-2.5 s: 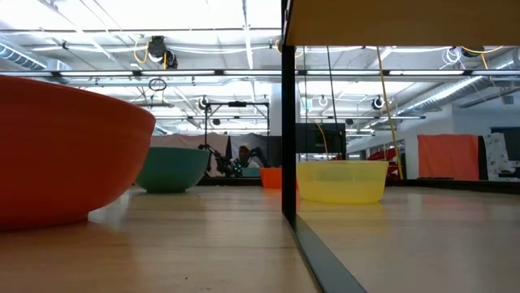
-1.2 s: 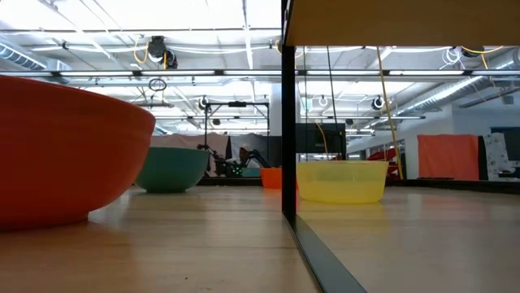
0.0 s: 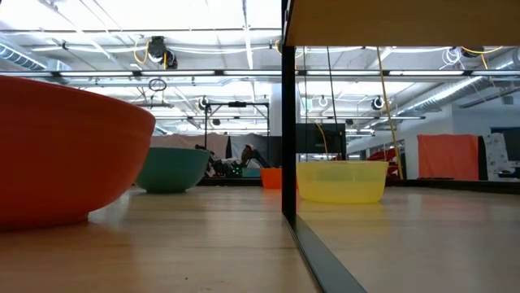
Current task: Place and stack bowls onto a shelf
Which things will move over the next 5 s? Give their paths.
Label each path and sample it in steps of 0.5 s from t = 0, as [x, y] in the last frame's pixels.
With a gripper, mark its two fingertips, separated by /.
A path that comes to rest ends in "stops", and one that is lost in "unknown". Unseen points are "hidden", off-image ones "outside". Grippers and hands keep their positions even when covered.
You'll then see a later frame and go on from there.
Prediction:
teal bowl: [168, 169] [168, 169] [168, 169] [168, 169] [168, 169] [168, 169] [193, 128] [218, 86] [236, 61] [243, 61] [243, 55]
robot's left gripper: outside outside outside [199, 59]/[199, 58] [173, 130]/[177, 131] [169, 148]/[173, 156] [188, 146]/[188, 147] [215, 75]/[215, 75] [217, 57]/[215, 57] [204, 46]/[203, 46] [207, 28]/[206, 28]
robot's right gripper: outside outside [292, 3]/[292, 3] [273, 50]/[273, 50] [269, 41]/[269, 41] [271, 29]/[271, 29] [275, 15]/[275, 15] outside outside outside [302, 24]/[283, 25]

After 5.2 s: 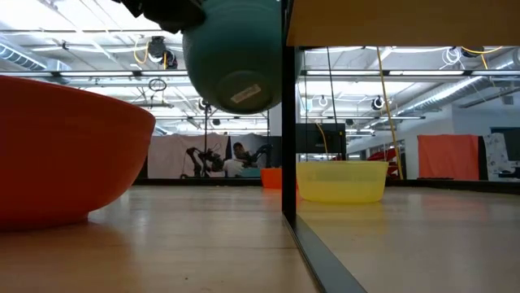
teal bowl: [243, 53] [254, 47] [270, 40] [299, 33] hidden hidden hidden hidden hidden hidden hidden
robot's left gripper: [204, 19]/[199, 17] [225, 18]/[217, 15] outside outside [195, 20]/[197, 11] [178, 66]/[180, 59] [182, 70]/[184, 62] [184, 70]/[186, 63] [184, 71]/[187, 63] [184, 71]/[186, 63] [182, 77]/[184, 71]
robot's right gripper: [293, 54]/[276, 53] [296, 59]/[290, 59] [285, 37]/[285, 38] [327, 9]/[326, 9] outside outside outside outside stops

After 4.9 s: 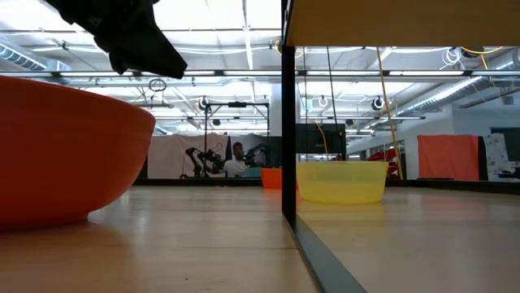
robot's left gripper: [184, 74]/[186, 67] [180, 89]/[182, 82] [184, 80]/[185, 72] [182, 79]/[183, 71] [181, 77]/[181, 69] [176, 74]/[176, 65] [174, 76]/[174, 67] [159, 69]/[158, 57] [156, 54]/[153, 38] [147, 48]/[143, 30] [148, 49]/[144, 33]

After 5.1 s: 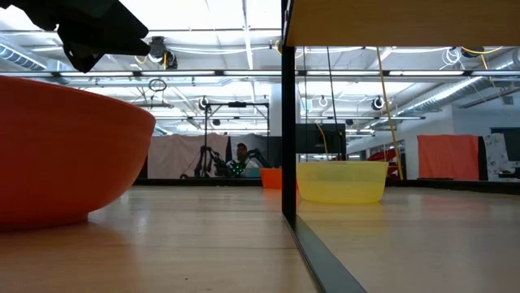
robot's left gripper: [149, 49]/[145, 33] [148, 51]/[145, 36] [111, 15]/outside [186, 34]/[185, 22] [233, 50]/[236, 45] [273, 67]/[278, 62] [279, 130]/[283, 132] [277, 140]/[282, 149] [262, 135]/[260, 143] [241, 103]/[239, 104] [221, 84]/[221, 81]
robot's right gripper: outside outside outside outside outside outside outside outside outside outside [288, 26]/[292, 27]

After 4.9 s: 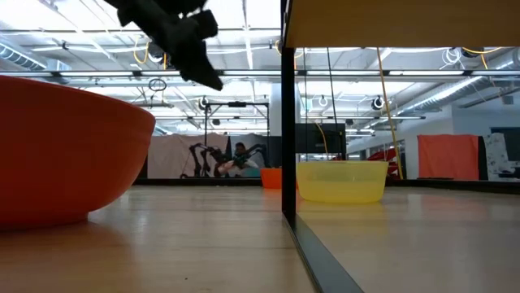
small orange bowl: [280, 178] [280, 178] [280, 178] [280, 178] [280, 178] [280, 178] [280, 178] [280, 173] [279, 161] [278, 148] [274, 100]
robot's left gripper: [222, 88]/[222, 85] [220, 65]/[220, 59] [201, 61]/[200, 55] [197, 55]/[195, 48] [195, 51]/[192, 45] [195, 46]/[192, 39] stops
robot's right gripper: [298, 1]/[302, 3] [267, 102]/[274, 102] [272, 142]/[278, 134] [281, 156]/[283, 142] [284, 166]/[285, 151] [287, 174]/[287, 158] [286, 173]/[286, 162] [287, 172]/[286, 165] [286, 172]/[286, 166] [288, 164]/[288, 164] [280, 101]/[280, 101]

